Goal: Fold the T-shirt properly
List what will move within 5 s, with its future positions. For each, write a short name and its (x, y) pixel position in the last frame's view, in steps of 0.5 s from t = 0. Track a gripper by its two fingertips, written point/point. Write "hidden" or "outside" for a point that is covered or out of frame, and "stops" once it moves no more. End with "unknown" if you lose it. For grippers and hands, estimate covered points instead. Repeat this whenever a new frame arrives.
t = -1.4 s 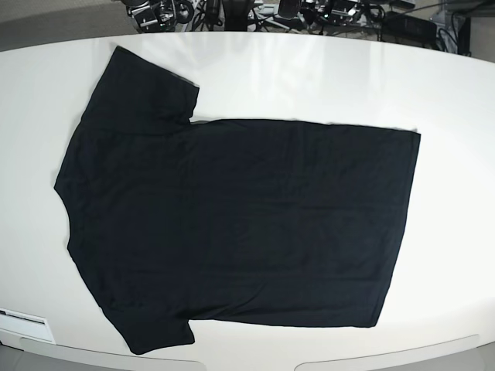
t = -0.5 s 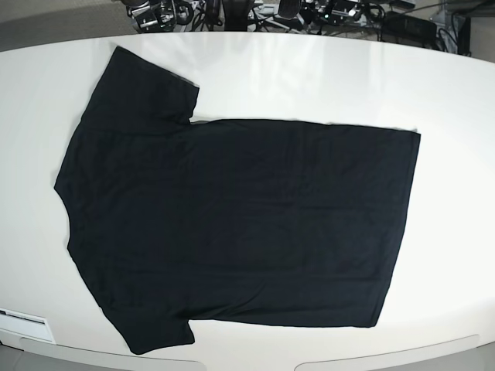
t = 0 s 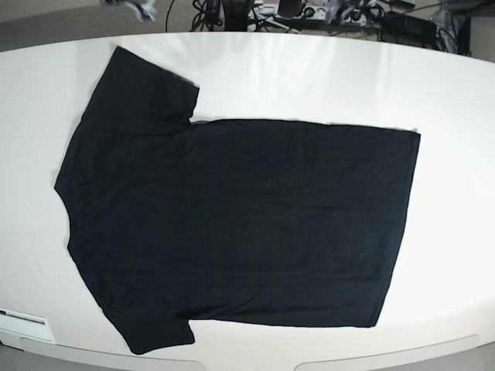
black T-shirt: (224, 213) (224, 213) (224, 213) (224, 213) (224, 214) (221, 204) (214, 196) (207, 189) (202, 186) (204, 188) (205, 191)
robot's left gripper: outside outside (412, 72)/(411, 72) (417, 123)/(416, 120) (398, 139)/(398, 113) (396, 139)/(396, 138) (388, 94)/(388, 92) (384, 76)/(384, 75) (387, 157)/(386, 156) (403, 194)/(380, 174) (367, 173)/(366, 172)
robot's right gripper: outside outside (112, 8)/(111, 9) (143, 69)/(142, 70) (148, 67)/(127, 86) (134, 85)/(132, 86) (87, 42)/(85, 45) (74, 47)/(72, 49) (82, 144)/(79, 146) (89, 176)/(60, 189) (105, 148)/(104, 149)

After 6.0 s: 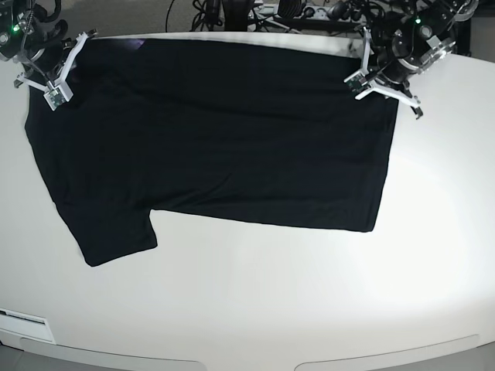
black T-shirt: (198, 138) (198, 131) (197, 131) (197, 131) (197, 131) (197, 131) (197, 131) (197, 131) (197, 131) (205, 126) (202, 107)
robot's left gripper: (352, 73)/(352, 73) (380, 101)/(379, 101) (438, 172)/(425, 168) (381, 197)/(372, 202) (346, 194)/(345, 194) (346, 193)/(345, 193) (347, 193)/(346, 193) (347, 196)/(346, 196) (346, 195)/(345, 195) (340, 208)/(339, 207) (370, 169)/(369, 168)
robot's right gripper: (83, 69)/(83, 70) (76, 88)/(75, 89) (79, 123)/(58, 132) (79, 131)/(58, 141) (73, 235)/(50, 237) (97, 253)/(82, 246) (109, 264)/(108, 264) (97, 241)/(78, 239) (119, 237)/(117, 237) (93, 223)/(92, 223) (60, 177)/(59, 178)

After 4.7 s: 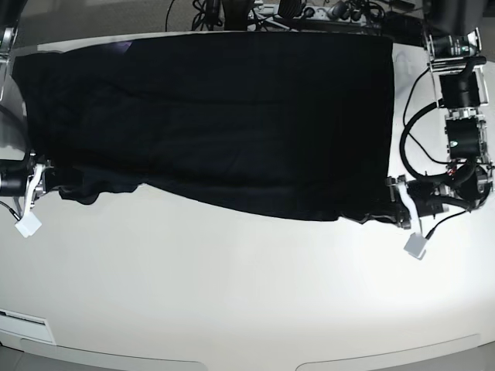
black T-shirt: (210, 122) (197, 97) (195, 90) (195, 89) (198, 93) (204, 107) (147, 151) (159, 151) (169, 150) (169, 150) (200, 151)
robot's left gripper: (343, 216)/(342, 215) (371, 140)/(370, 139) (365, 108)/(364, 106) (367, 91)/(358, 68) (380, 108)/(366, 87) (380, 112)/(365, 92) (440, 161)/(418, 155) (424, 165)/(404, 165) (352, 191)/(340, 196) (300, 194)/(300, 194) (345, 203)/(344, 203)
robot's right gripper: (84, 191)/(82, 192) (63, 167)/(61, 168) (66, 136)/(65, 137) (73, 141)/(59, 152) (75, 167)/(74, 168) (108, 131)/(108, 132) (66, 158)/(65, 158) (87, 161)/(72, 162) (91, 161)/(76, 162) (90, 167)/(75, 169) (100, 195)/(85, 201)

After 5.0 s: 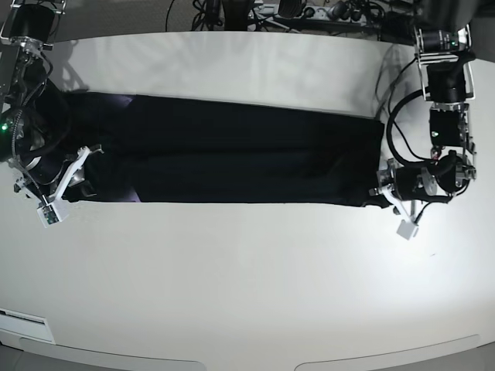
black T-shirt: (200, 151) (210, 154) (217, 155) (224, 156) (230, 157) (231, 158) (231, 158) (231, 161) (231, 168) (205, 171) (181, 171)
robot's left gripper: (345, 203)/(344, 203) (365, 203)/(350, 204) (377, 187)/(361, 189) (398, 199)/(382, 201) (428, 227)/(413, 227) (438, 183)/(421, 184) (389, 167)/(376, 169) (365, 167)/(363, 167) (369, 186)/(367, 186) (301, 200)/(299, 200) (235, 202)/(234, 201)
robot's right gripper: (100, 195)/(85, 201) (101, 192)/(86, 198) (103, 183)/(88, 189) (103, 186)/(88, 192) (103, 185)/(88, 192) (103, 185)/(88, 191) (103, 186)/(88, 192) (112, 190)/(97, 197) (107, 155)/(106, 155) (110, 153)/(109, 153) (110, 151)/(109, 152)

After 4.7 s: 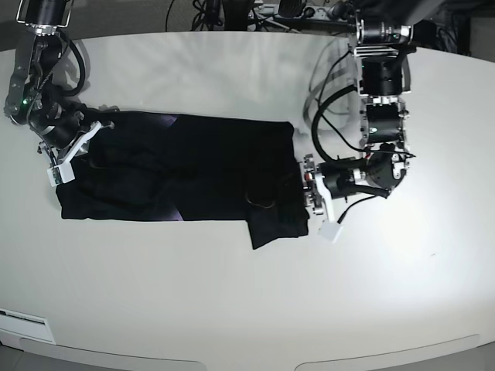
black T-shirt: (186, 171) (177, 171) (172, 172) (170, 172) (168, 171) (167, 170) (165, 171) (167, 171) (149, 173) (114, 191) (117, 199)
robot's left gripper: (254, 202)/(253, 201) (231, 201)/(226, 195) (230, 205)/(218, 199) (208, 201)/(198, 197) (202, 200)/(190, 189) (219, 190)/(218, 189) (228, 180)/(227, 180) (228, 177)/(227, 177) (228, 179)/(222, 175) (254, 191)/(244, 185) (265, 180)/(257, 175)
robot's right gripper: (110, 152)/(109, 152) (122, 151)/(106, 156) (121, 160)/(104, 166) (123, 161)/(106, 166) (123, 160)/(106, 165) (123, 171)/(107, 176) (70, 189)/(47, 190) (114, 179)/(100, 179) (110, 184)/(108, 184) (43, 228)/(40, 228) (116, 250)/(113, 251)

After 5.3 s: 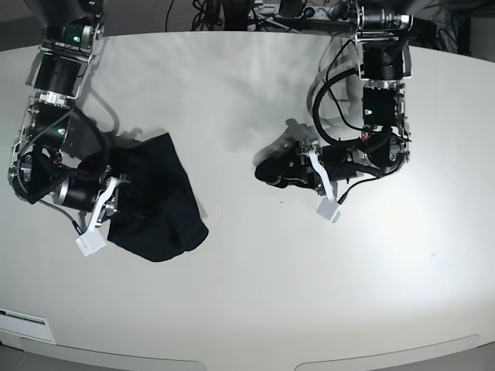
black T-shirt: (135, 195) (170, 185) (179, 177) (178, 176) (179, 178) (181, 180) (193, 175) (200, 175) stops
robot's left gripper: (266, 180)/(258, 174) (266, 180)/(258, 175) (257, 180)/(257, 180) (177, 176)/(177, 176) (179, 126)/(179, 125) (225, 167)/(224, 166) (230, 198)/(230, 197) (237, 223)/(236, 223) (270, 227)/(269, 227) (327, 102)/(327, 101) (348, 3)/(348, 3)
robot's right gripper: (157, 216)/(155, 217) (219, 179)/(206, 199) (209, 246)/(209, 247) (192, 255)/(191, 256) (156, 239)/(155, 240) (132, 181)/(131, 181) (171, 134)/(170, 135) (151, 164)/(150, 164) (110, 151)/(109, 151) (89, 84)/(88, 85) (95, 8)/(94, 8)

